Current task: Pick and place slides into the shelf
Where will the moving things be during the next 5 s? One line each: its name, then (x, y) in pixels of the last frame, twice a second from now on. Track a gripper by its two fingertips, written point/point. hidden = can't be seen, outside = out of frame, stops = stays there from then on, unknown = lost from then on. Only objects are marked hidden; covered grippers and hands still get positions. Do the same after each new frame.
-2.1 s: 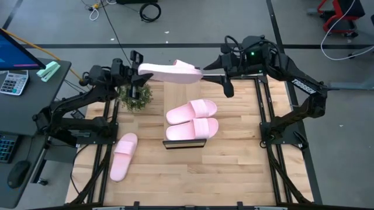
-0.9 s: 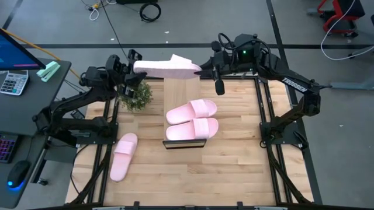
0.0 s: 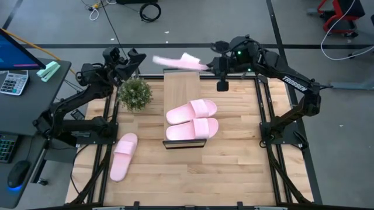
pink slide sandal: (181, 63) (183, 79) (184, 87) (184, 87) (183, 89) (183, 90) (183, 90) (184, 89) (186, 91) stops
robot's left gripper: (146, 56)/(139, 65) (142, 57)/(132, 65) stops
robot's right gripper: (203, 69)/(203, 68) (203, 84)/(203, 82) (202, 87)/(201, 86) (202, 86)/(201, 84) (199, 86)/(199, 85) (201, 91)/(200, 90) (201, 90)/(200, 89) (201, 89)/(200, 88) (205, 91)/(204, 91) stops

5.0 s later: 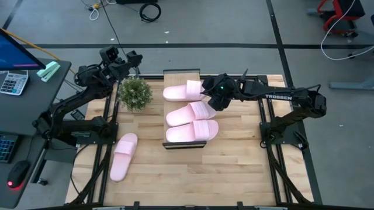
robot's left gripper: (142, 57)/(132, 64) (142, 57)/(132, 64) (142, 57)/(132, 64) (143, 57)/(133, 64) (143, 57)/(133, 64) (143, 57)/(134, 64) (143, 57)/(134, 64) (147, 59)/(139, 67) (152, 72)/(144, 80) (150, 94)/(144, 99) (152, 112)/(148, 117)
robot's right gripper: (205, 93)/(204, 92) (206, 94)/(205, 94) (208, 95)/(207, 93) (209, 96)/(206, 93) (210, 99)/(206, 95) (210, 98)/(206, 94) (211, 101)/(206, 97) (214, 96)/(210, 91) (213, 99)/(214, 89) (212, 105)/(213, 96) (216, 104)/(218, 98)

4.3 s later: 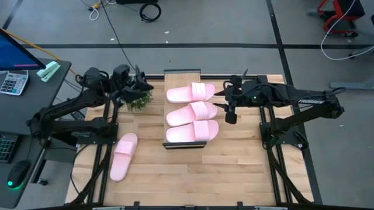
robot's left gripper: (153, 88)/(147, 94) (151, 107)/(147, 112) (154, 122)/(151, 127) (152, 134)/(151, 137) (137, 141)/(137, 144) (137, 141)/(137, 145) (133, 149)/(134, 152) (120, 158)/(120, 158) (116, 151)/(117, 153) (118, 150)/(121, 157) (119, 144)/(122, 154)
robot's right gripper: (213, 104)/(214, 95) (211, 109)/(212, 102) (215, 96)/(218, 91) (215, 96)/(217, 91) (213, 101)/(215, 96) (209, 102)/(210, 98) (207, 114)/(208, 108) (207, 120)/(207, 114) (207, 118)/(207, 112) stops

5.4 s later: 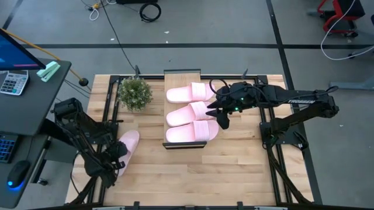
pink slide sandal: (124, 153) (127, 156) (138, 149) (150, 140) (162, 124) (167, 121) (172, 117) (174, 114) (174, 113) (174, 111) (172, 108)
robot's left gripper: (120, 144)/(121, 146) (122, 147)/(123, 147) (136, 149)/(136, 149) (147, 127)/(147, 128) (160, 115)/(160, 116) (171, 109)/(171, 110) (174, 107)/(174, 107) (175, 105)/(175, 105) (176, 103)/(176, 104) (176, 101)/(175, 105) (170, 93)/(170, 99)
robot's right gripper: (206, 114)/(207, 108) (205, 114)/(207, 108) (204, 116)/(203, 109) (204, 113)/(205, 111) (203, 100)/(204, 101) (196, 101)/(197, 103) (194, 104)/(194, 106) (194, 104)/(194, 106) (194, 105)/(194, 106) (193, 104)/(193, 104) (193, 99)/(193, 100)

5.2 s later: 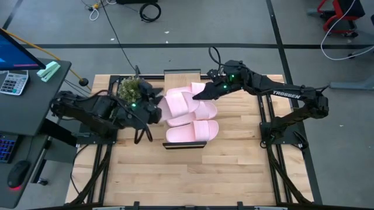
pink slide sandal: (171, 107) (174, 96) (182, 76) (193, 69) (201, 73) (200, 78) (199, 78) (211, 72) (217, 74) (223, 76) (219, 74)
robot's left gripper: (164, 89)/(164, 96) (146, 74)/(149, 83) (141, 73)/(144, 81) (138, 75)/(141, 82) (137, 76)/(140, 82) (137, 76)/(140, 82) (137, 74)/(139, 79) stops
robot's right gripper: (193, 98)/(193, 98) (194, 89)/(194, 89) (203, 73)/(203, 73) (213, 64)/(213, 64) (218, 70)/(219, 70) (217, 74)/(218, 75) (217, 71)/(217, 71) (233, 65)/(234, 65) (239, 71)/(239, 71) (238, 69)/(238, 69) (239, 67)/(240, 67)

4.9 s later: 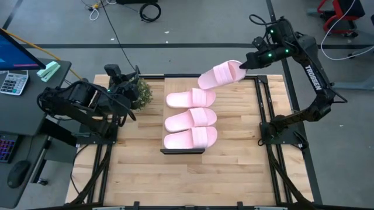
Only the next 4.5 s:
pink slide sandal: (191, 98) (190, 98) (190, 99) (190, 99) (189, 100) (188, 103) (186, 105) (186, 106) stops
pink slide sandal: (222, 75) (209, 73) (197, 74) (192, 76) (191, 81) (189, 85) (188, 86) stops
pink slide sandal: (191, 120) (191, 120) (191, 120) (191, 120) (191, 120) (189, 123) (189, 124) (189, 125) stops
pink slide sandal: (191, 138) (191, 138) (191, 138) (191, 138) (191, 139) (189, 142) (189, 143) (189, 145) stops
wooden shelf with black frame: (182, 114) (182, 114) (182, 114) (182, 114) (182, 115) (181, 117) (181, 118) (180, 120) stops
robot's right gripper: (239, 67)/(240, 67) (231, 63)/(232, 63) (213, 64)/(214, 64) (209, 67)/(209, 67) (208, 74)/(209, 74) (208, 81)/(208, 80) (207, 83)/(208, 83) (207, 85)/(207, 85) stops

